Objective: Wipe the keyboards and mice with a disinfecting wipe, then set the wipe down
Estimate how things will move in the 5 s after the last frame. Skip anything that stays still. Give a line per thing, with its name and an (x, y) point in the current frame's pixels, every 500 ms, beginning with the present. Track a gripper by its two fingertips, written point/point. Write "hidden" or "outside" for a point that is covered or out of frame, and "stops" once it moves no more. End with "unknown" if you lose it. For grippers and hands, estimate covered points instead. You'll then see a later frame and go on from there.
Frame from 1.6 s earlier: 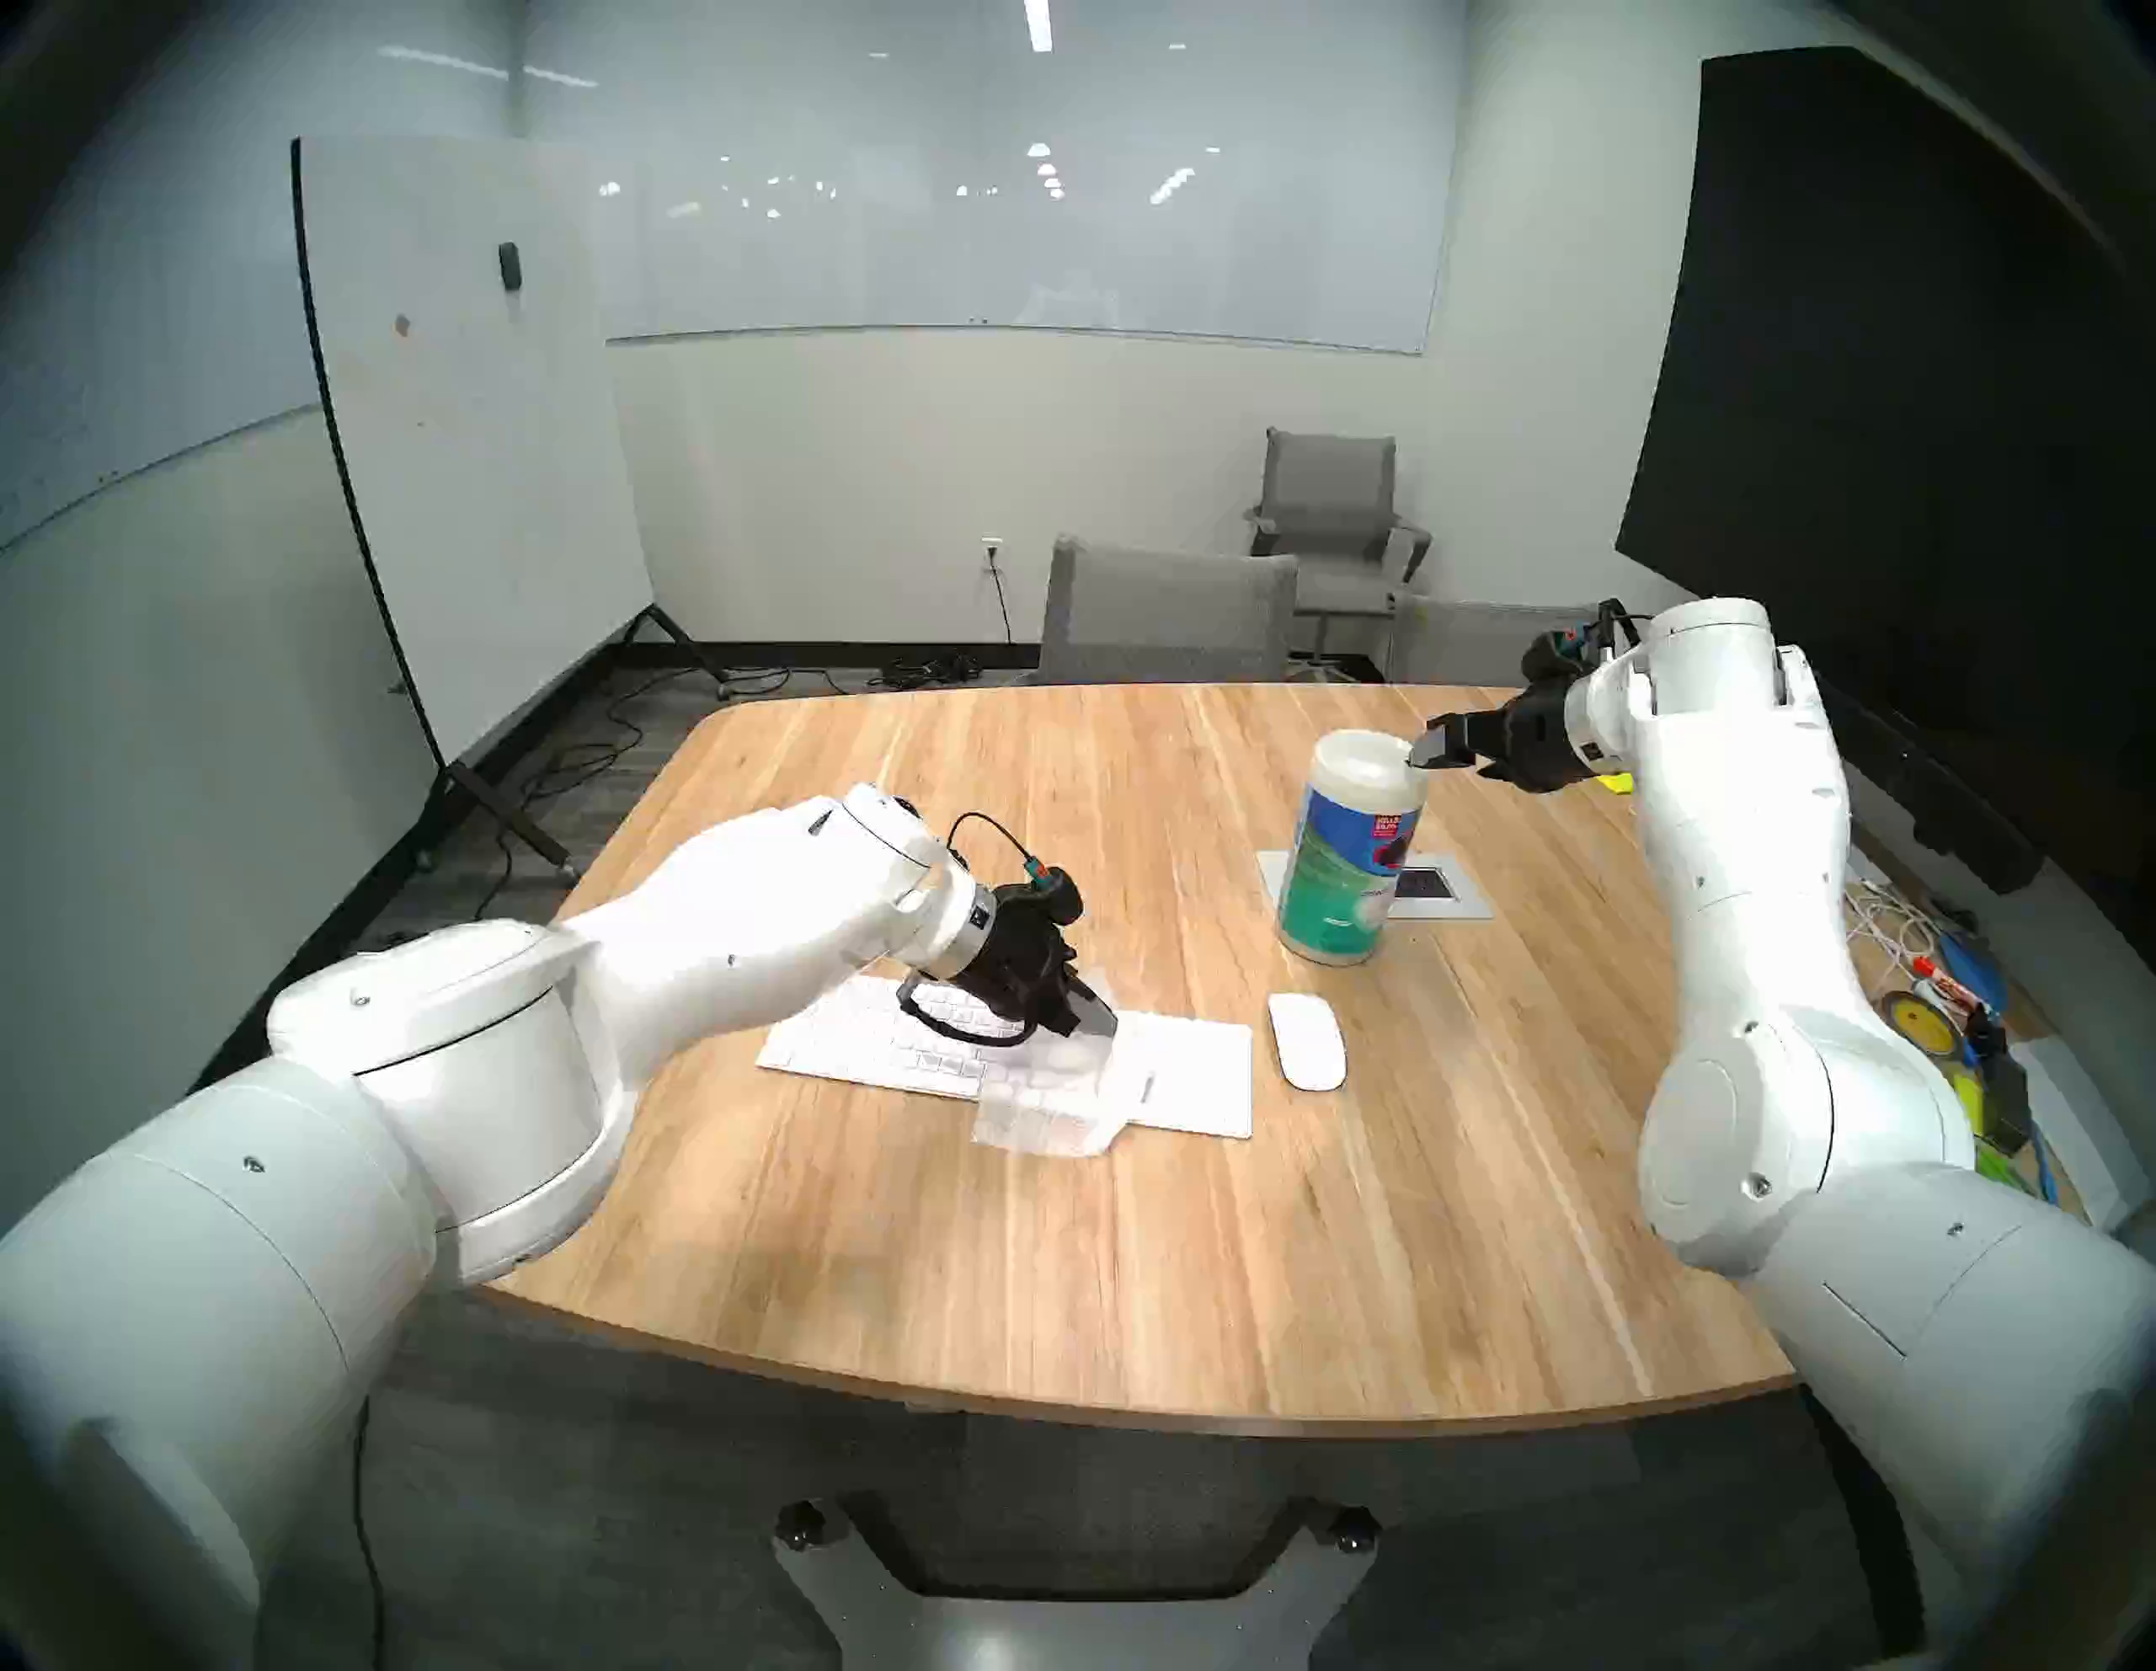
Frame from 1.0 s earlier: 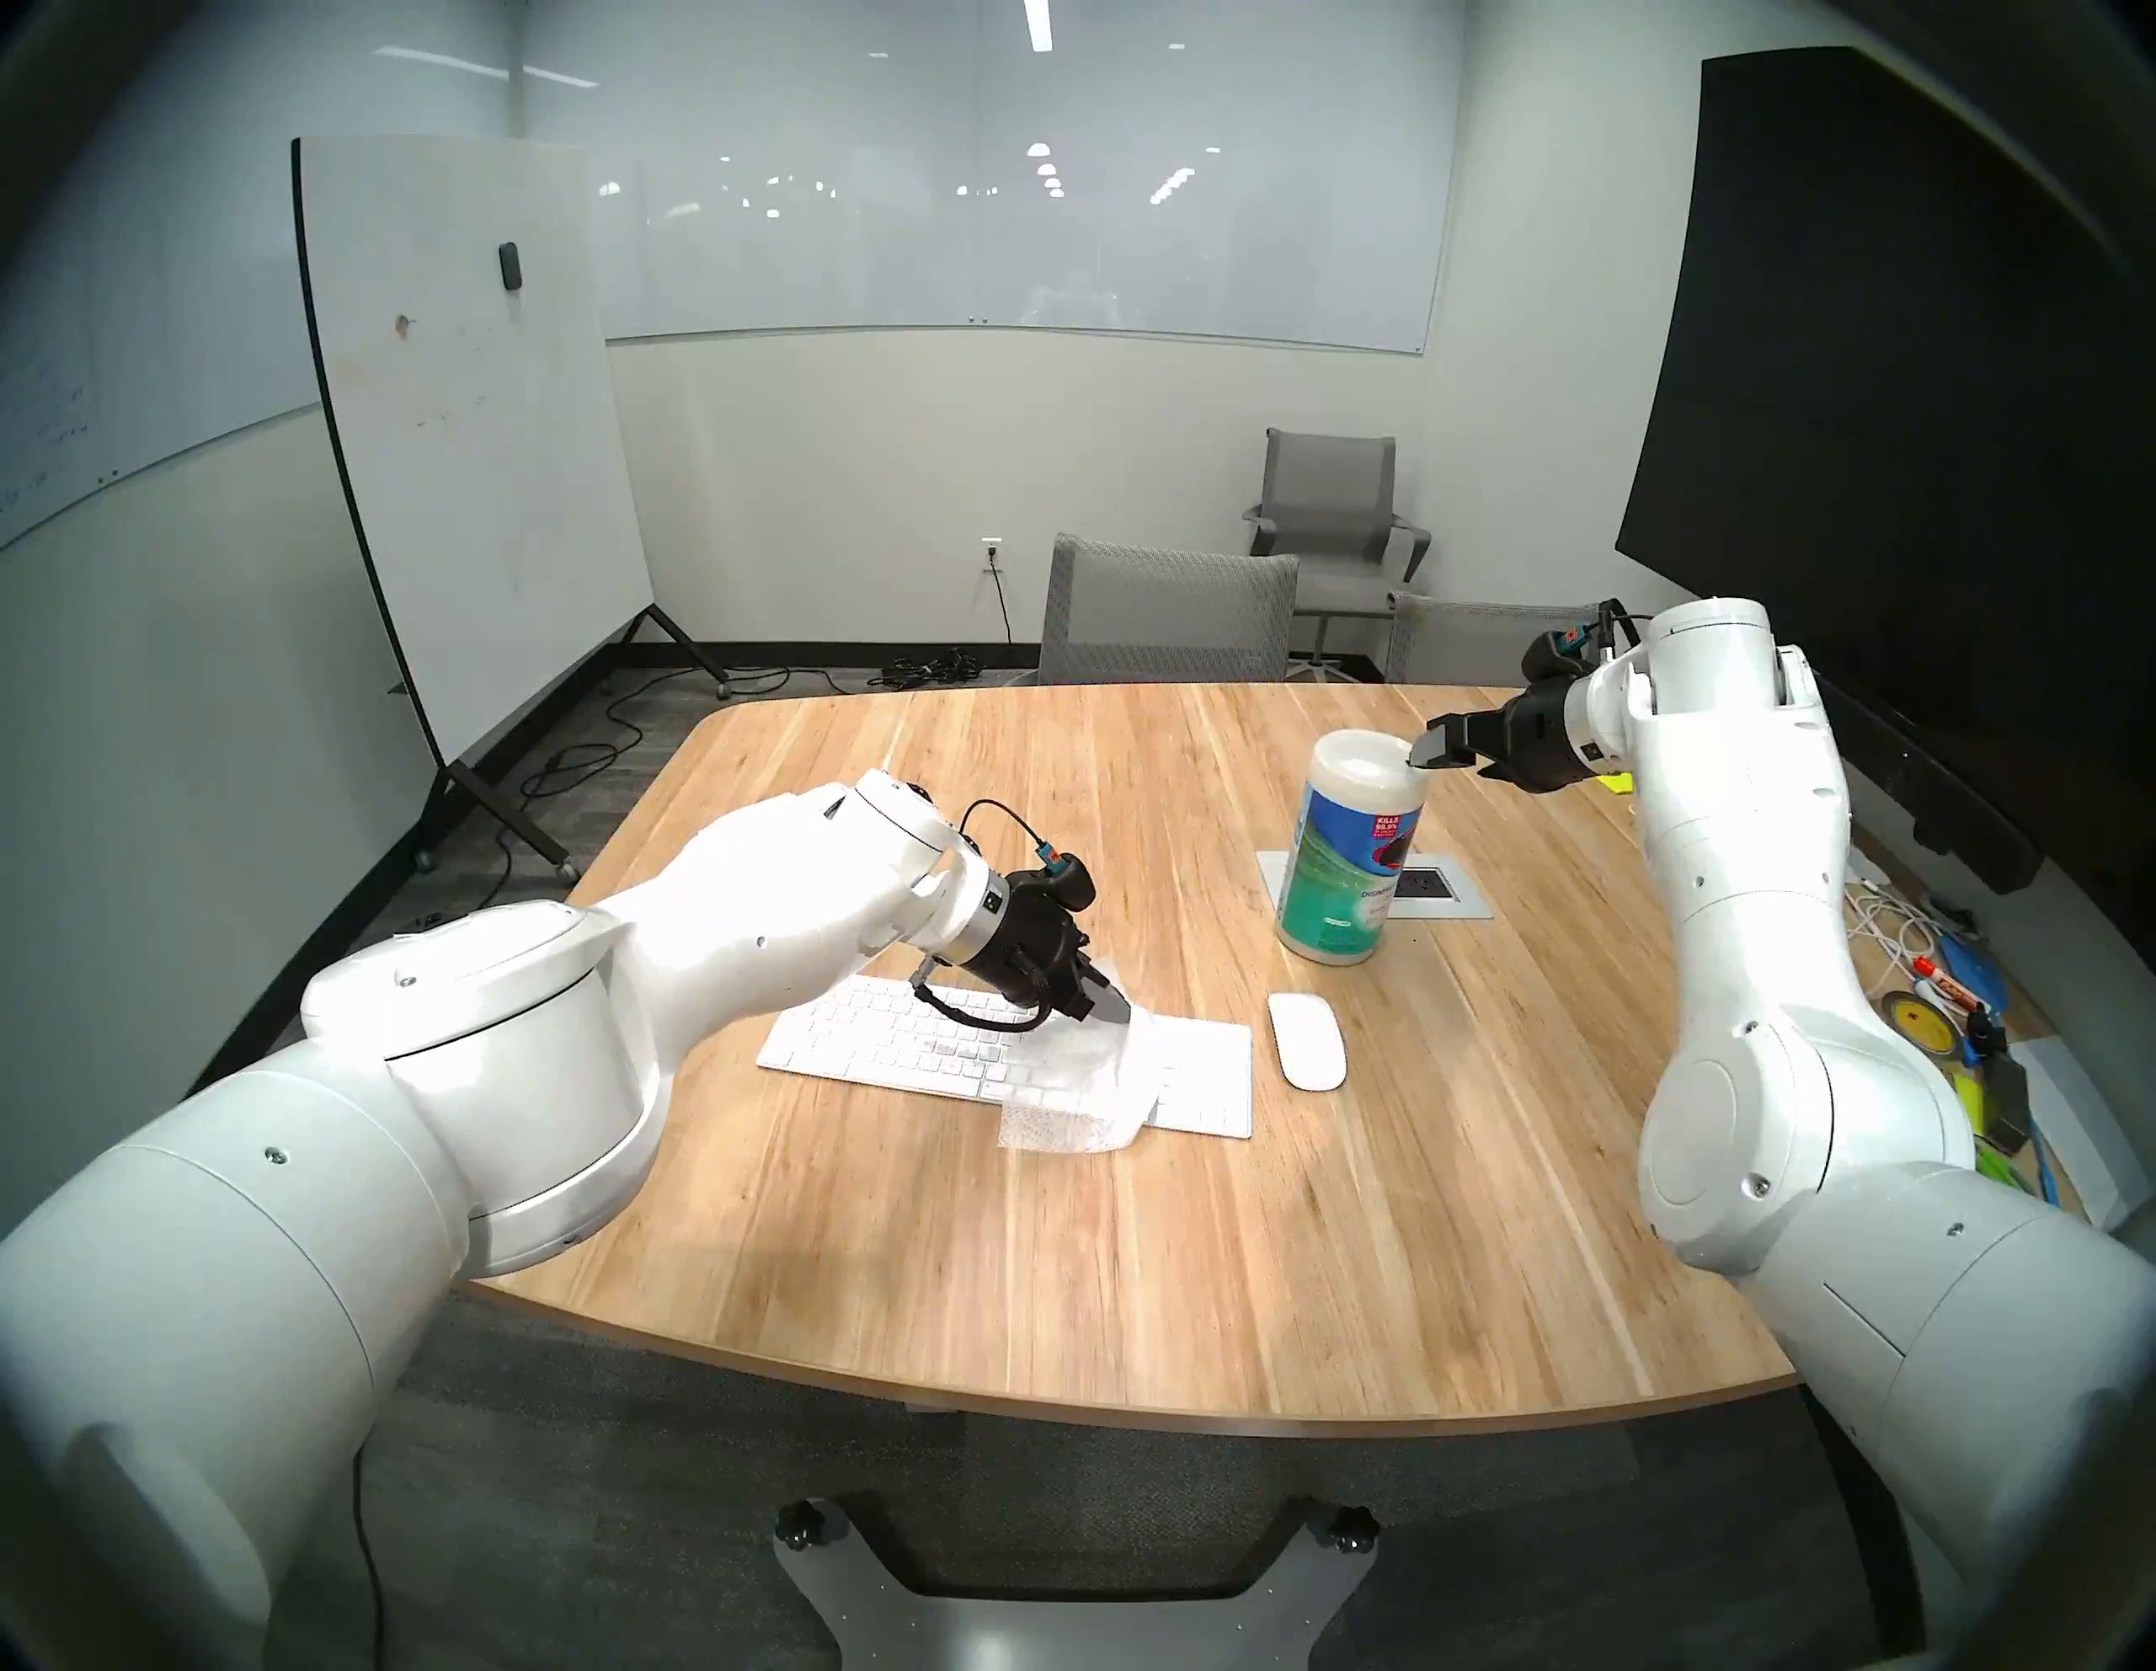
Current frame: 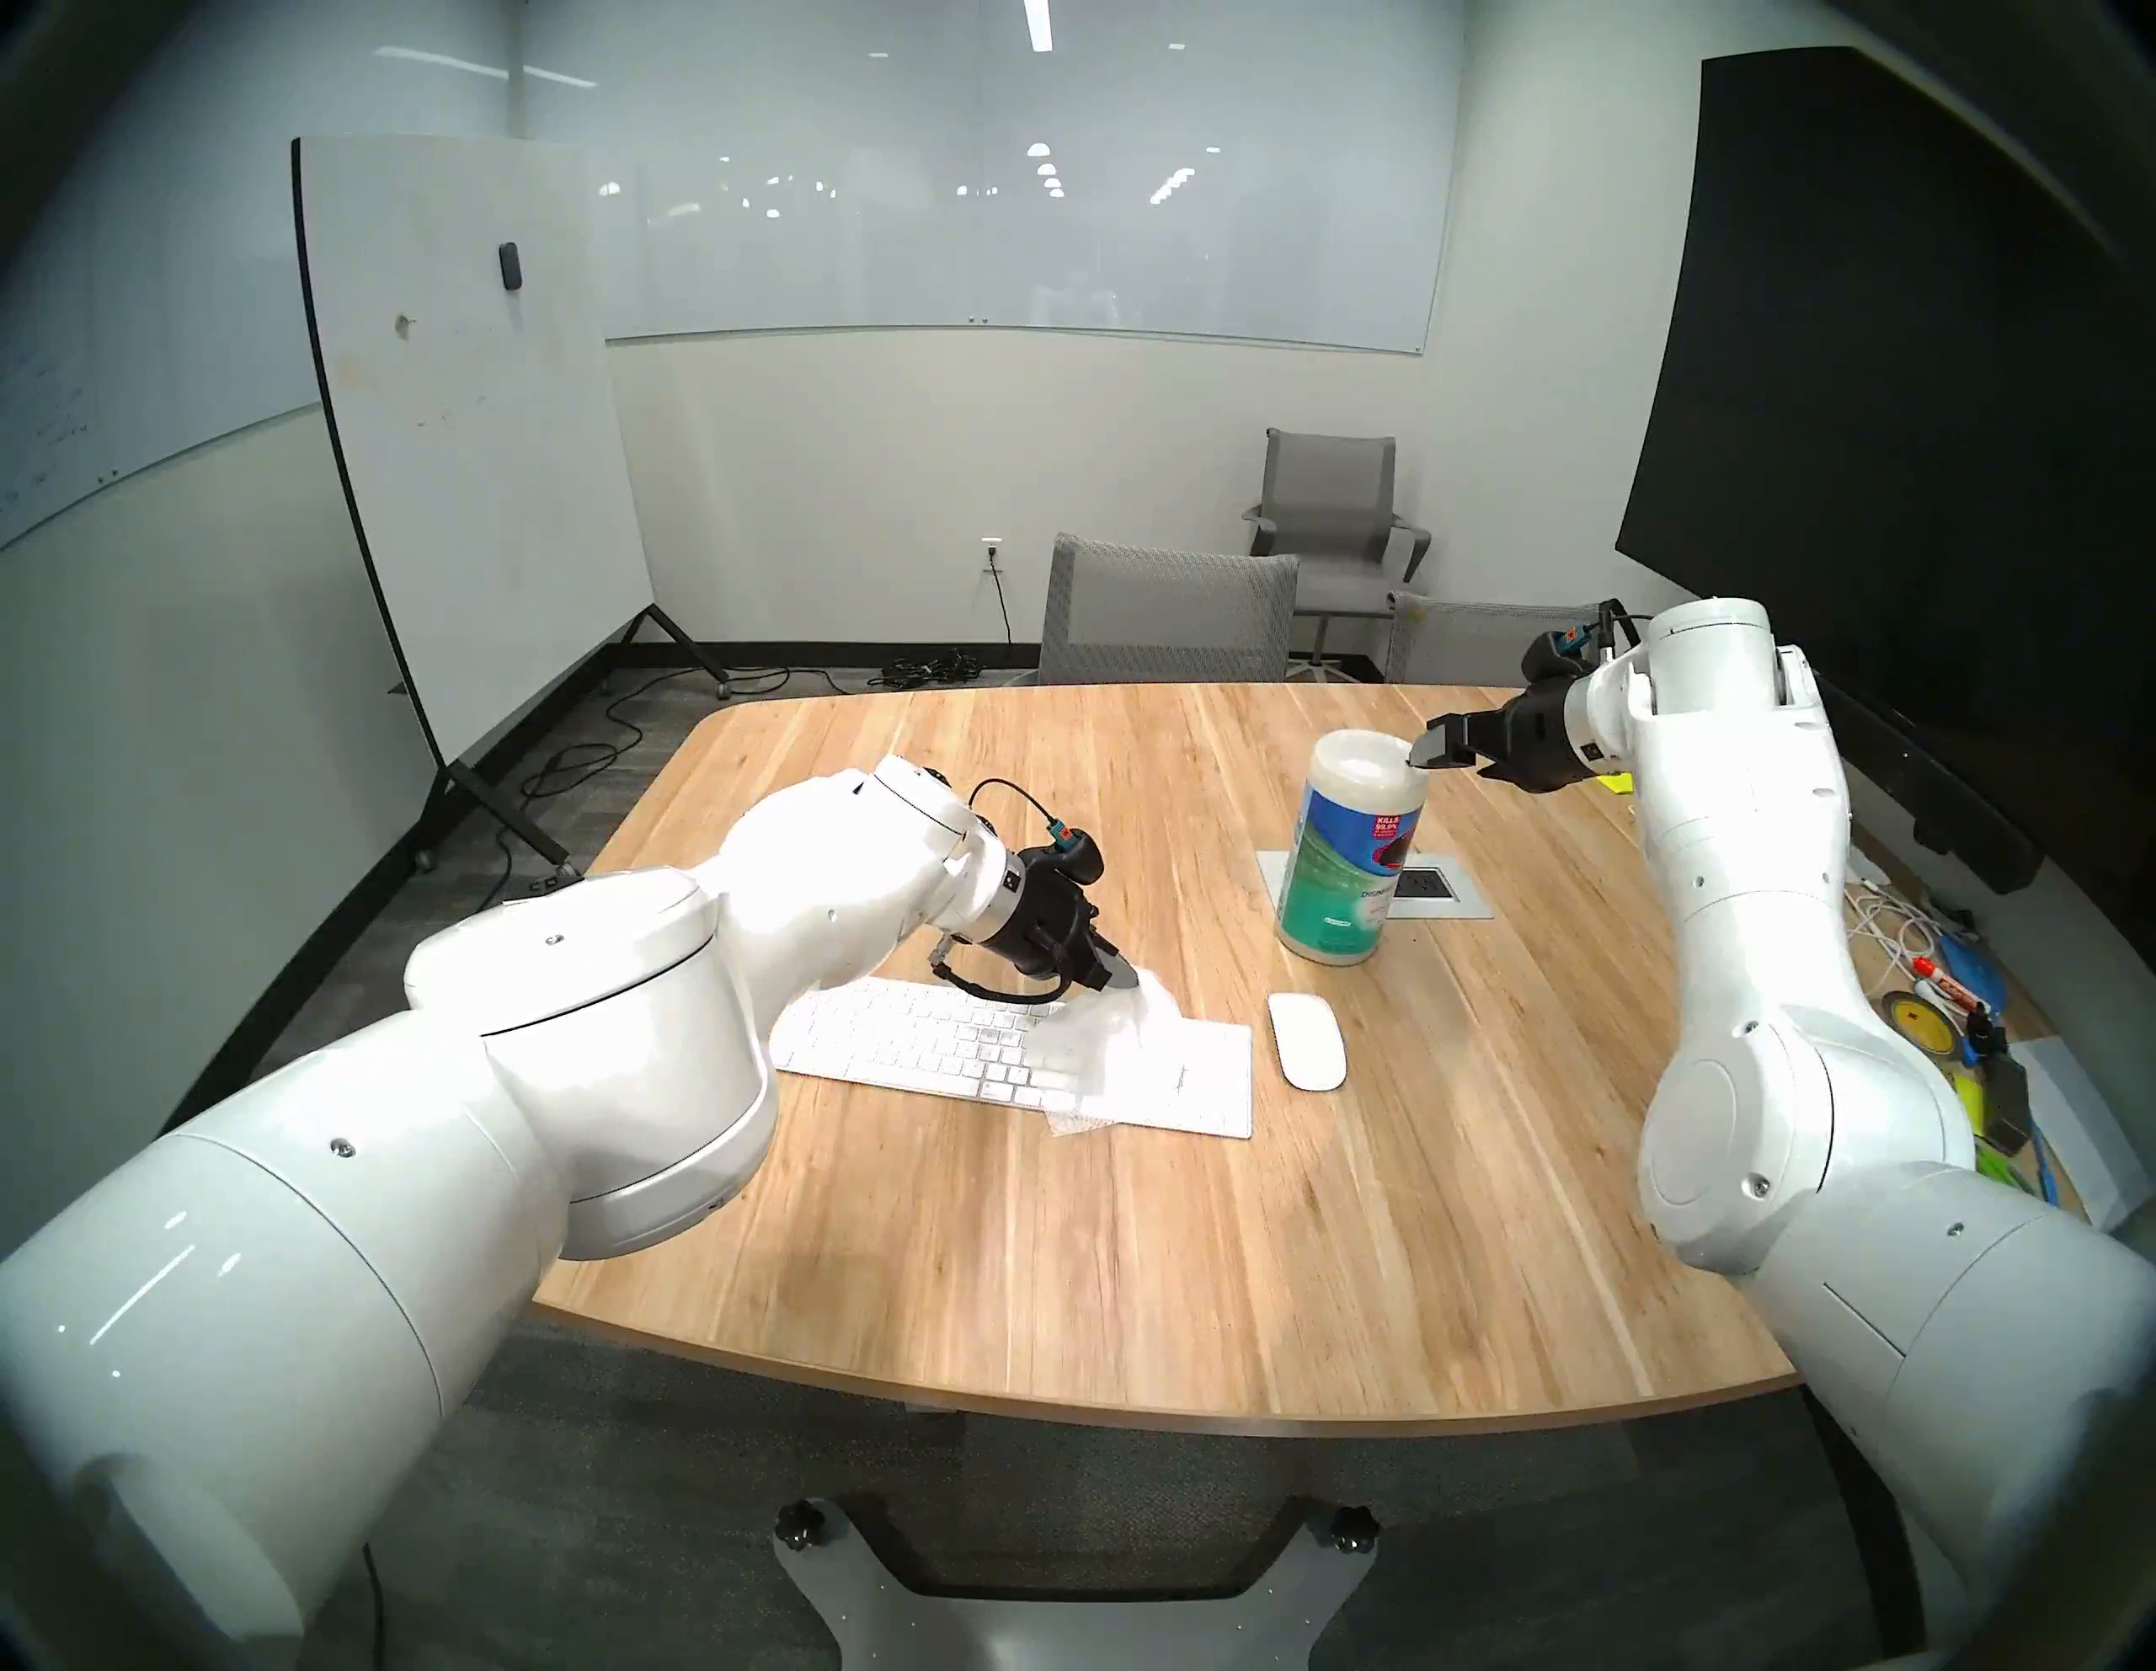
white disinfecting wipe: (1108, 1044) (1121, 1050) (1134, 1055) (1135, 1062) (1125, 1069) (1125, 1077) (1135, 1092) (1160, 1094) (1188, 1077) (1216, 1059) (1245, 1041)
robot's left gripper: (1139, 976)/(1141, 978) (1175, 978)/(1177, 979) (1185, 984)/(1187, 986) (1181, 996)/(1182, 998) (1149, 1007)/(1151, 1008) (1164, 1015)/(1165, 1016) (1197, 1046)/(1198, 1047) (1233, 1065)/(1234, 1067) (1245, 1040)/(1247, 1041) (1246, 988)/(1248, 990) (1274, 962)/(1276, 964)

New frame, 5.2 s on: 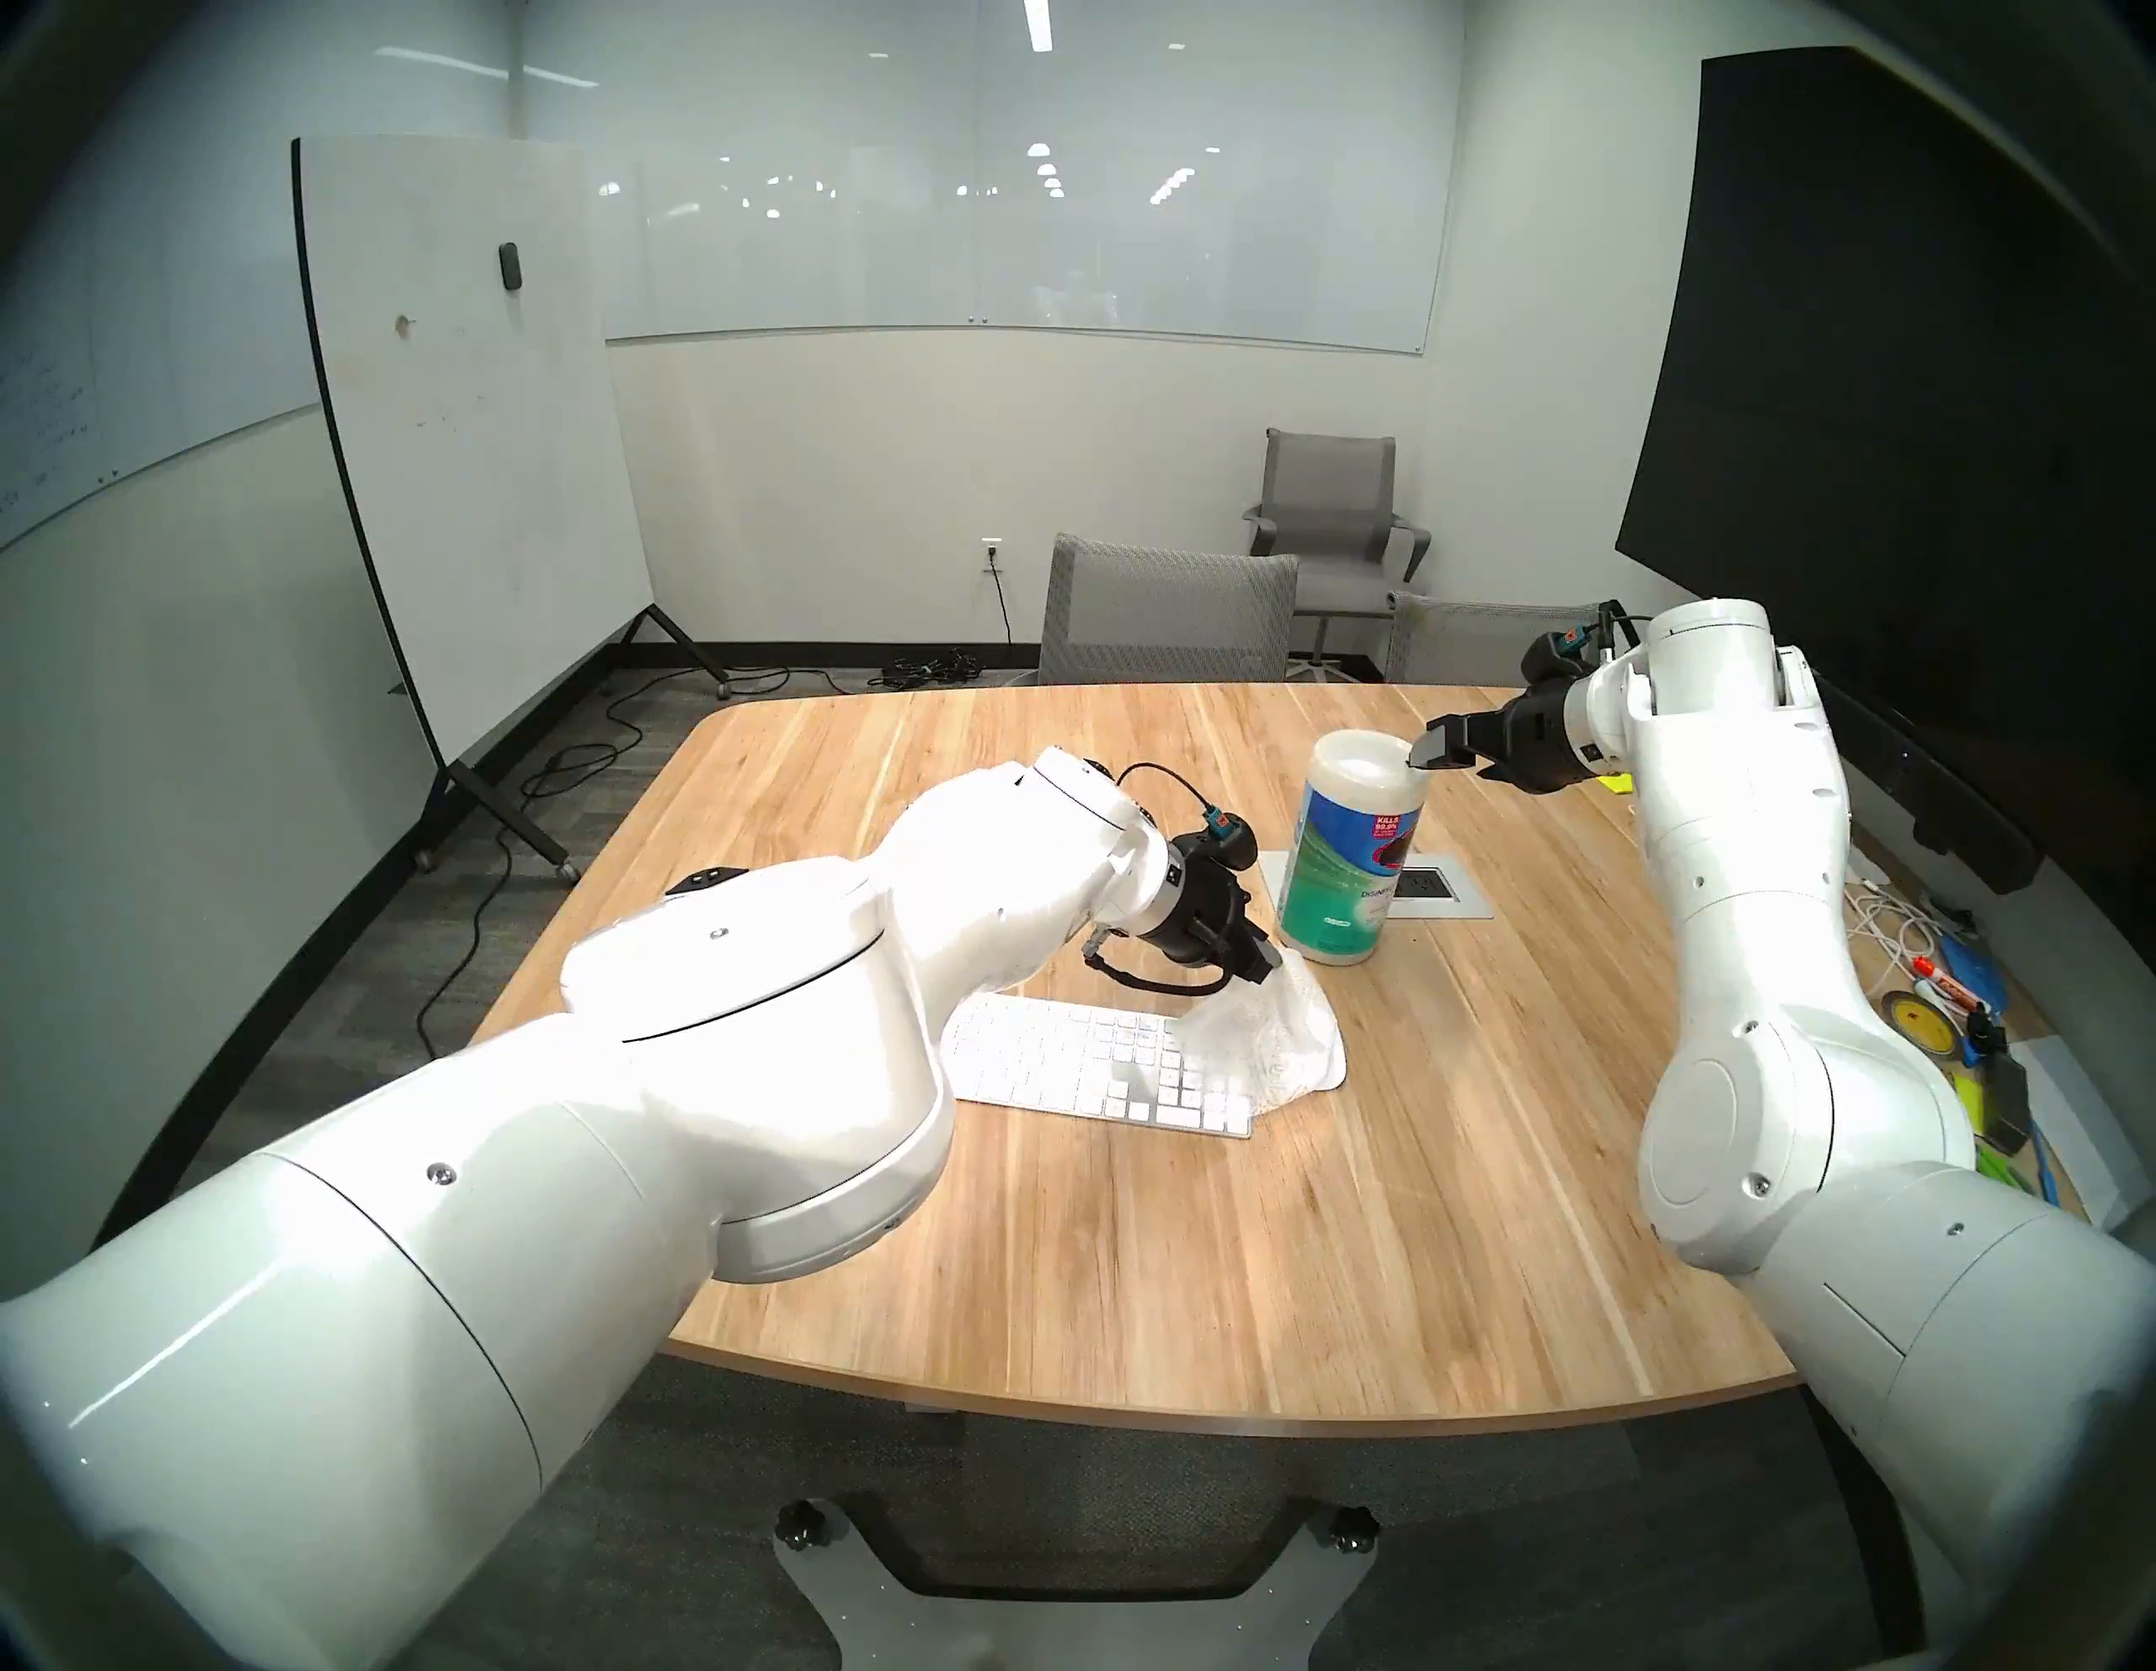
white disinfecting wipe: (1257, 1034) (1273, 1024) (1278, 1028) (1283, 1030) (1294, 1021) (1302, 1004) (1298, 987) (1294, 970) (1283, 957) (1269, 945) (1256, 932)
robot's left gripper: (1282, 956)/(1284, 957) (1291, 945)/(1294, 947) (1294, 949)/(1296, 950) (1299, 962)/(1301, 963) (1310, 939)/(1312, 940) (1334, 922)/(1336, 924) (1341, 910)/(1342, 912) (1307, 892)/(1307, 894) (1284, 885)/(1285, 887) (1260, 867)/(1261, 869) (1254, 856)/(1255, 859)

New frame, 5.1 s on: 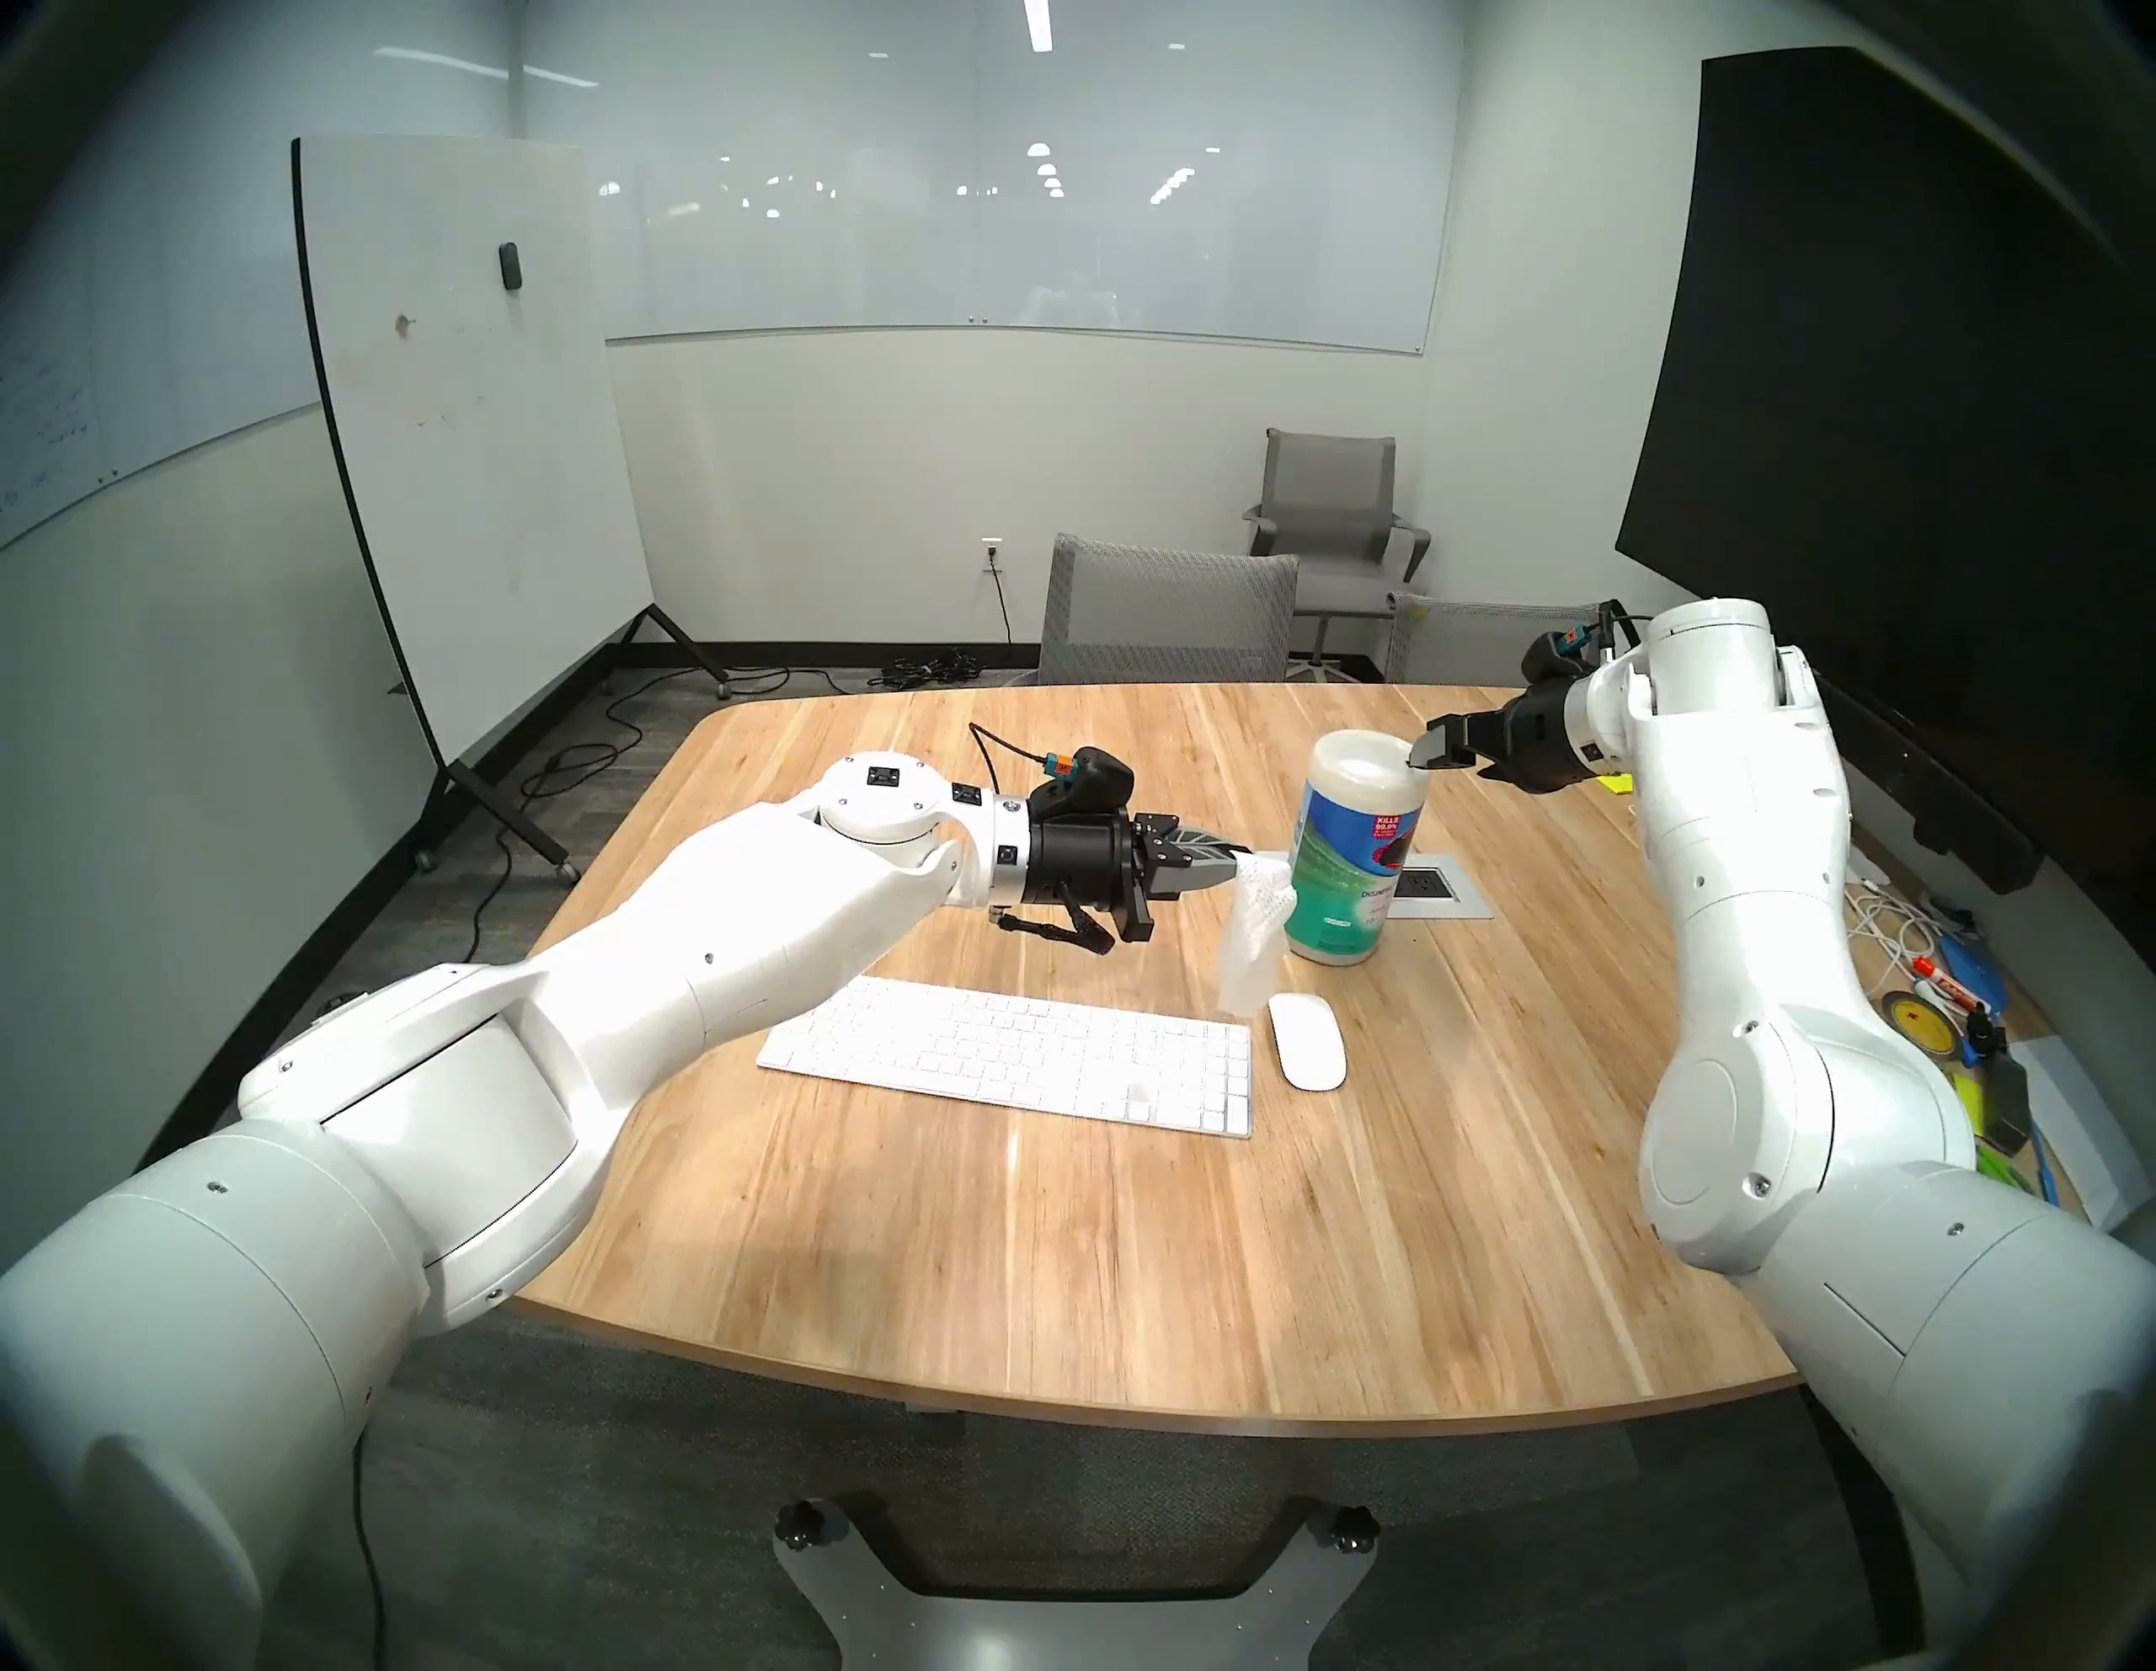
robot's right gripper: (1482, 773)/(1412, 763) (1483, 770)/(1414, 759) (1505, 736)/(1435, 725) (1549, 699)/(1477, 691) (1577, 688)/(1507, 688) (1594, 698)/(1533, 712) (1599, 731)/(1555, 763) (1592, 787)/(1573, 837) (1572, 809)/(1566, 868) (1565, 837)/(1567, 900) (1567, 850)/(1574, 909)

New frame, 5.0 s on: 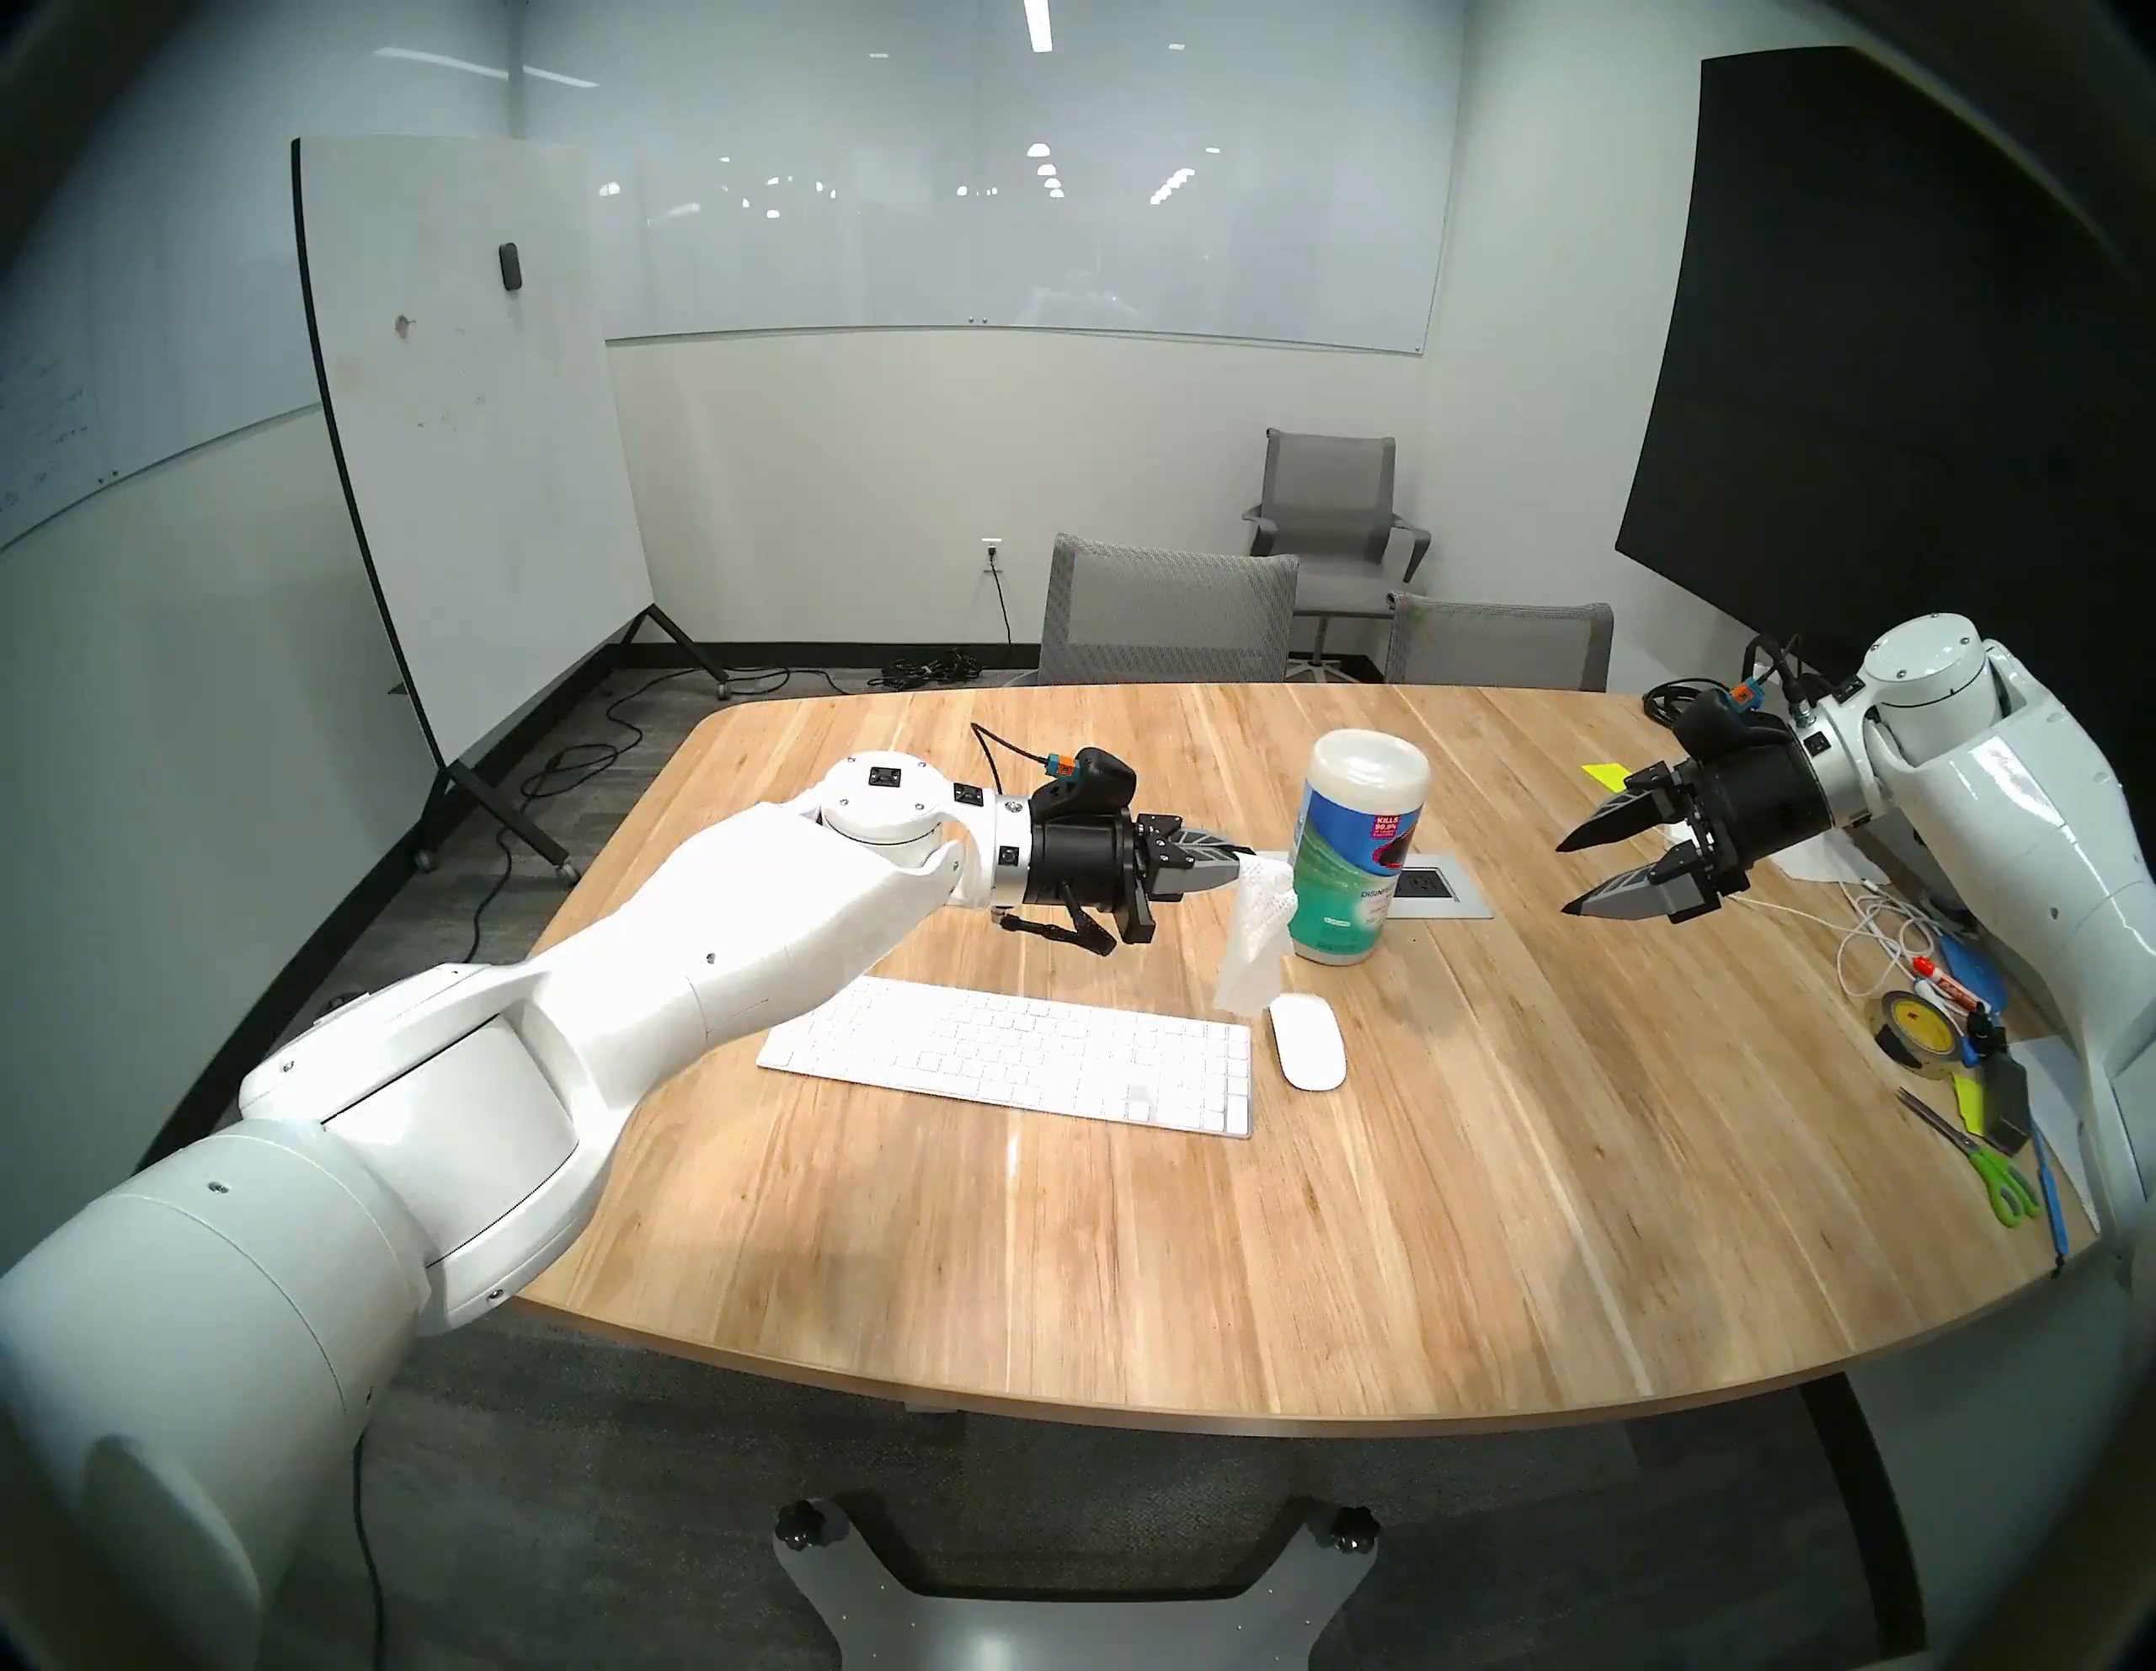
robot's right gripper: (1567, 850)/(1574, 909) (1567, 855)/(1577, 912) (1554, 869)/(1571, 927) (1516, 911)/(1541, 962) (1474, 922)/(1503, 966) (1440, 922)/(1475, 973) (1406, 924)/(1426, 985) (1371, 929)/(1375, 992) (1350, 930)/(1335, 986) (1313, 926)/(1294, 980) (1293, 913)/(1269, 965)

